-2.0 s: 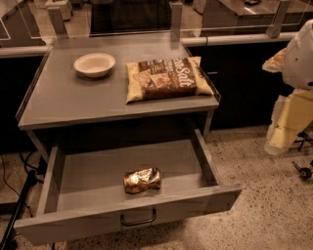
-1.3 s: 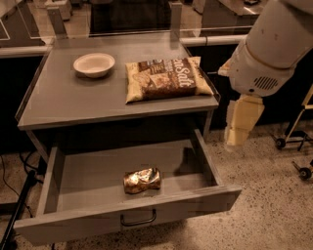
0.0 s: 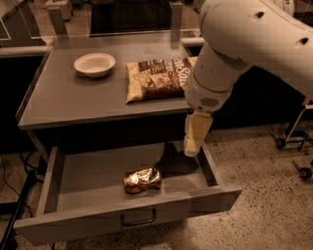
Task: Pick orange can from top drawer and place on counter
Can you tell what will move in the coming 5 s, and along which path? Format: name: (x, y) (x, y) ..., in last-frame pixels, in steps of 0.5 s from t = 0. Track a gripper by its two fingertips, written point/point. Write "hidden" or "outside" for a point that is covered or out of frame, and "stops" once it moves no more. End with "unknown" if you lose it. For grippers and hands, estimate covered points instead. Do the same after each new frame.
robot gripper with yellow fingers: (191, 154)/(185, 88) (190, 158)/(182, 91) (180, 160)/(173, 95) (167, 164)/(161, 102) (162, 170)/(157, 111) (156, 177)/(151, 120) (150, 188)/(145, 133) (153, 189)/(148, 134) (156, 190)/(150, 135) (158, 190)/(152, 136) (159, 189)/(153, 136)

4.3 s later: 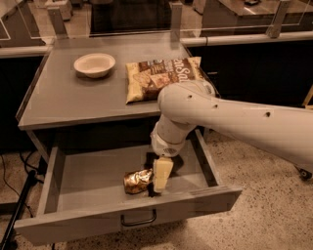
robot gripper with yellow fingers: (158, 190)/(152, 136) (158, 190)/(153, 136) (159, 189)/(154, 136) (157, 185)/(154, 132) (155, 187)/(154, 136) (151, 186)/(150, 135) (144, 192)/(145, 144) (139, 197)/(141, 154) (138, 193)/(139, 162) (137, 188)/(138, 168) (137, 186)/(138, 170)

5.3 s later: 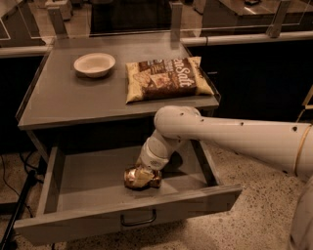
dented orange can: (143, 178) (145, 174) (149, 168) (149, 163) (147, 157) (144, 149) (141, 142) (139, 137) (131, 117) (123, 107) (114, 102)
robot gripper with yellow fingers: (137, 186)/(138, 170) (139, 182)/(140, 166) (142, 176)/(143, 160) (142, 171)/(143, 155) (140, 165)/(141, 148) (137, 159)/(138, 141) (134, 152)/(134, 134) (132, 146)/(133, 128) (124, 126)/(125, 108) (116, 115)/(117, 97) (107, 110)/(109, 92)

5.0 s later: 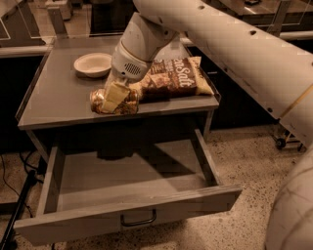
dented orange can: (114, 102) (112, 96) (110, 90) (107, 86) (101, 82) (92, 80) (83, 77) (86, 78) (89, 78) (91, 79) (91, 82)
robot gripper with yellow fingers: (107, 110)/(109, 92) (105, 105)/(106, 86) (102, 99)/(104, 81) (100, 94)/(102, 77) (94, 91)/(95, 73) (84, 88)/(87, 71) (75, 85)/(78, 68) (78, 85)/(81, 69) (81, 85)/(84, 69) (83, 85)/(86, 70) (84, 86)/(87, 72)

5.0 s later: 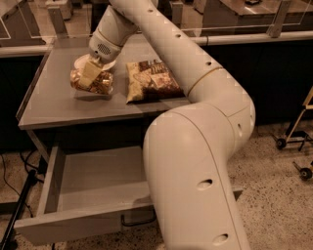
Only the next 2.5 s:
dented orange can: (91, 82) (92, 85) (92, 87) stops
robot gripper with yellow fingers: (84, 86)/(87, 72) (84, 90)/(87, 76) (84, 92)/(87, 78) (84, 93)/(87, 79) (84, 93)/(87, 79) (83, 97)/(88, 73)

